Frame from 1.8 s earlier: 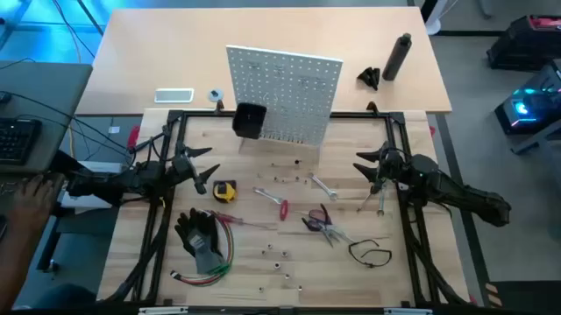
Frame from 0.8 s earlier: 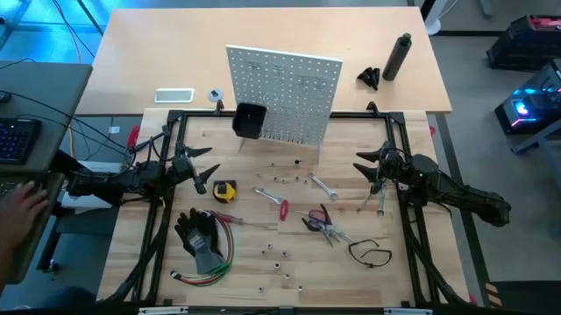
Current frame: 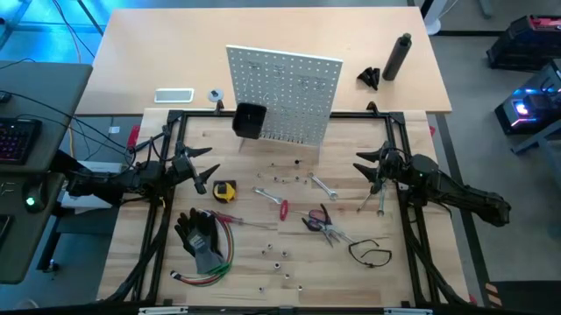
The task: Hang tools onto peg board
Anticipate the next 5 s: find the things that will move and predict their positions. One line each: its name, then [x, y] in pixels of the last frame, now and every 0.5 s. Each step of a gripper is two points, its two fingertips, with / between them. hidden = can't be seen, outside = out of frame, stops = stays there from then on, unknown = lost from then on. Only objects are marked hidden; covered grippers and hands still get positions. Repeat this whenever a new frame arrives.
robot's right gripper: [353, 163]/[355, 154] [353, 163]/[355, 154] [353, 163]/[355, 154] [353, 163]/[355, 154] [353, 163]/[355, 154] [353, 163]/[355, 154] [353, 163]/[355, 154] [353, 163]/[355, 154] [353, 164]/[355, 155] [352, 177]/[352, 168] [346, 190]/[345, 181]

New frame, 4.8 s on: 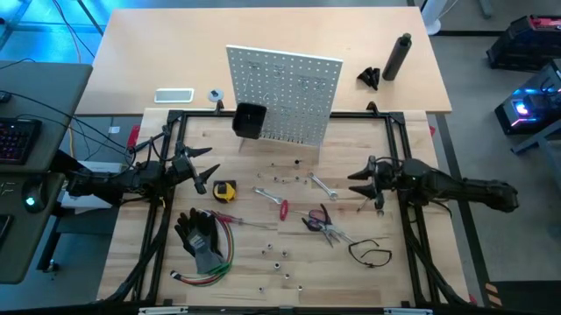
robot's left gripper: [212, 149]/[220, 164] [212, 149]/[220, 164] [212, 149]/[220, 164] [212, 149]/[220, 164] [212, 149]/[220, 164] [212, 149]/[220, 164] [213, 149]/[220, 164] [211, 147]/[216, 159] [208, 144]/[212, 156] stops
robot's right gripper: [348, 188]/[347, 178] [345, 191]/[343, 182] [343, 192]/[341, 183] [342, 194]/[341, 184] [340, 190]/[340, 181] [339, 188]/[338, 179] [339, 187]/[338, 178] [342, 187]/[339, 177] [336, 188]/[334, 178] [332, 191]/[331, 182] [330, 186]/[330, 176]

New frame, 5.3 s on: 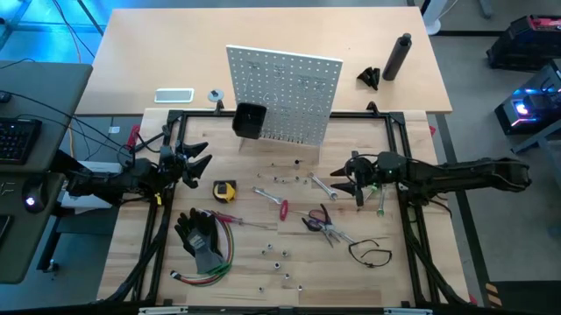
green and black screwdriver: [374, 190] [374, 190] [374, 190] [374, 190] [374, 190] [373, 192] [369, 194] [364, 194] [352, 191] [342, 187] [337, 186]
robot's right gripper: [330, 185]/[329, 175] [330, 186]/[329, 175] [365, 176]/[372, 169] [373, 180]/[383, 177] [368, 185]/[378, 182] [368, 196]/[377, 193] [365, 199]/[370, 196] [365, 197]/[366, 197] [354, 197]/[354, 196] [345, 195]/[346, 195] [341, 195]/[341, 194]

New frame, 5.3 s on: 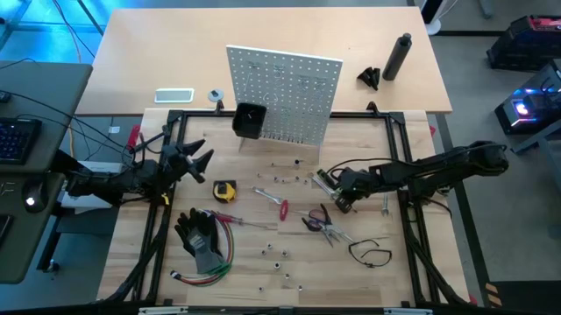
green and black screwdriver: [335, 186] [315, 181] [295, 179] [282, 181] [284, 179] stops
robot's left gripper: [206, 141]/[214, 151] [219, 150]/[223, 161] [248, 156]/[252, 170] [267, 160]/[270, 174] [278, 163]/[280, 179] [282, 169]/[282, 185] [286, 169]/[287, 182] [287, 177]/[287, 181] stops
robot's right gripper: [339, 195]/[339, 195] [321, 190]/[321, 189] [297, 186]/[297, 186] [285, 183]/[285, 183] [282, 184]/[282, 183] [282, 182]/[282, 182] [282, 181]/[282, 181] [282, 181]/[282, 181] [288, 182]/[290, 174] [284, 180]/[286, 166] [277, 179]/[279, 167]

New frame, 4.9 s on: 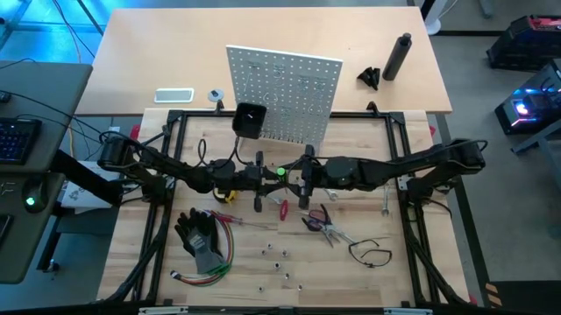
green and black screwdriver: [282, 179] [282, 168] [282, 150] [280, 102] [279, 55] [284, 41] [285, 42] [284, 43] [284, 44] stops
robot's left gripper: [288, 180]/[288, 184] [287, 175]/[288, 182] [282, 167]/[284, 183] [274, 169]/[276, 184] [272, 175]/[274, 190] stops
robot's right gripper: [277, 180]/[279, 167] [277, 176]/[278, 168] [280, 152]/[282, 143] [286, 98]/[289, 89] [275, 54]/[278, 44] [280, 37]/[283, 27] [281, 40]/[284, 31] [281, 38]/[284, 29] [277, 44]/[280, 35] stops

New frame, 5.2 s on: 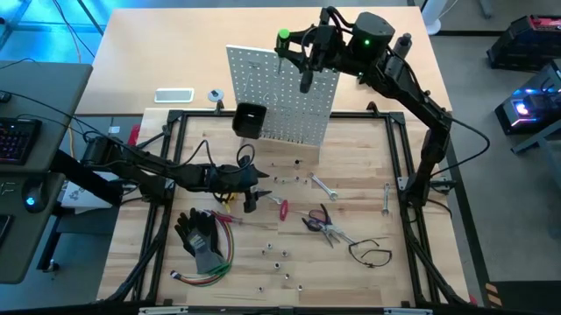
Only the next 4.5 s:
green and black screwdriver: [281, 49] [281, 46] [280, 48] [280, 50] [277, 59] [275, 65] stops
robot's left gripper: [269, 177]/[271, 191] [269, 177]/[272, 191] [269, 178]/[271, 192] [269, 177]/[271, 192] [269, 177]/[272, 192] [268, 178]/[271, 192] [267, 179]/[269, 193] [266, 180]/[268, 194] [262, 186]/[263, 200] [267, 192]/[267, 206]
robot's right gripper: [278, 46]/[281, 36] [278, 43]/[281, 34] [275, 45]/[277, 37] [276, 46]/[279, 38] [272, 53]/[275, 45] [269, 62]/[272, 54] [270, 65]/[274, 56] [277, 65]/[282, 50] [295, 90]/[299, 74] [312, 124]/[314, 109]

